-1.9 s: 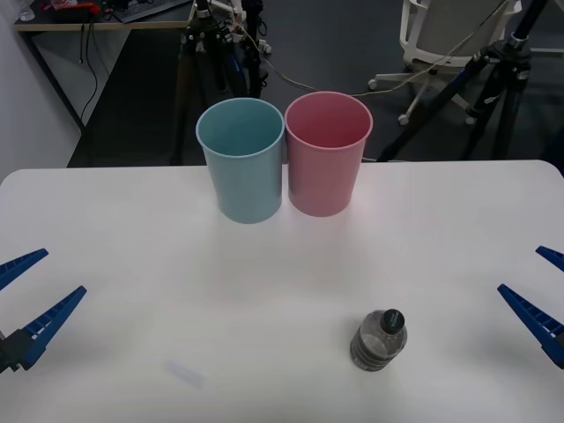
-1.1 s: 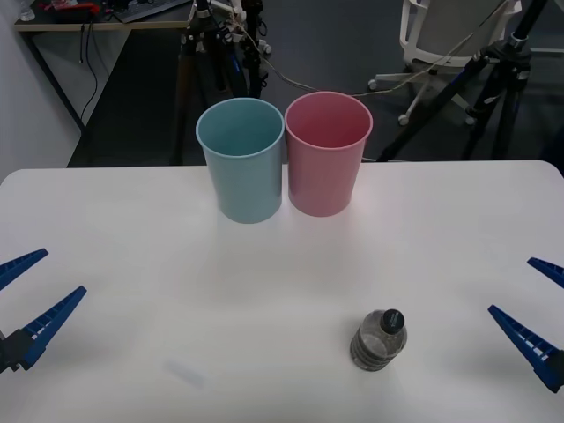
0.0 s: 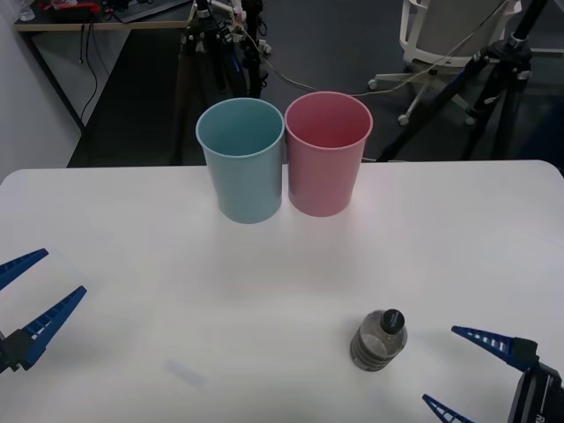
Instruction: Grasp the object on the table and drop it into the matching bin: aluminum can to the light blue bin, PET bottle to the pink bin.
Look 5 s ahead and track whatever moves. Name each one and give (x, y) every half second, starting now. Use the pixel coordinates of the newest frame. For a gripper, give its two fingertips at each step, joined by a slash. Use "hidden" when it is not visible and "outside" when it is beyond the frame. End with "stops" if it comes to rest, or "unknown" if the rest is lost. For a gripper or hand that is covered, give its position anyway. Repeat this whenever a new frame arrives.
clear PET bottle with black cap: (379, 340) (379, 340) (379, 340) (379, 340) (383, 341) (393, 344) (403, 347) (436, 347) (486, 300) (512, 235) (489, 145)
robot's right gripper: (431, 395)/(457, 333) (410, 414)/(431, 350) (387, 396)/(411, 337) (362, 369)/(390, 316) (348, 354)/(377, 304) (352, 342)/(367, 316) (364, 339)/(372, 324) (413, 342)/(423, 327) (470, 297)/(481, 284) (487, 227)/(499, 215) (458, 142)/(471, 131)

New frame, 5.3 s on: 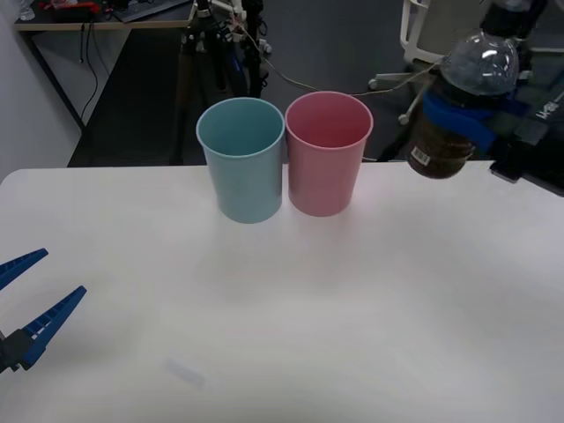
clear PET bottle with black cap: (468, 95) (399, 55) (363, 40) (343, 46) (327, 52) (318, 82) (318, 144) (332, 156) (317, 156) (316, 165) (317, 167)
robot's right gripper: (430, 97)/(444, 88) (372, 52)/(386, 46) (343, 34)/(356, 30) (324, 42)/(337, 37) (307, 50)/(320, 46) (300, 51)/(317, 46) (287, 55)/(333, 41) (290, 53)/(336, 39) (293, 54)/(338, 38) (317, 64)/(361, 43) (357, 92)/(400, 64)

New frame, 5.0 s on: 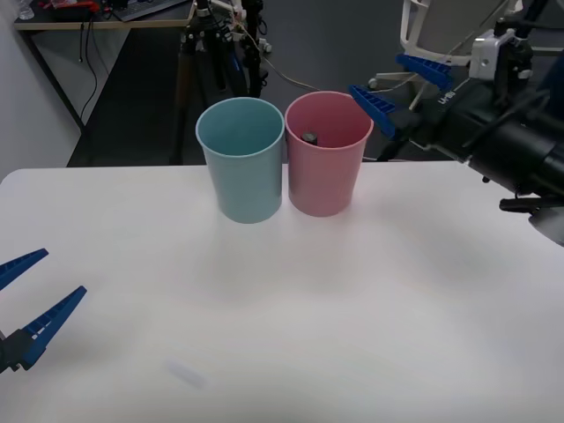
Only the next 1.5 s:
robot's right gripper: (357, 92)/(400, 64) (395, 150)/(436, 120) (422, 209)/(461, 178) (446, 264)/(486, 230)

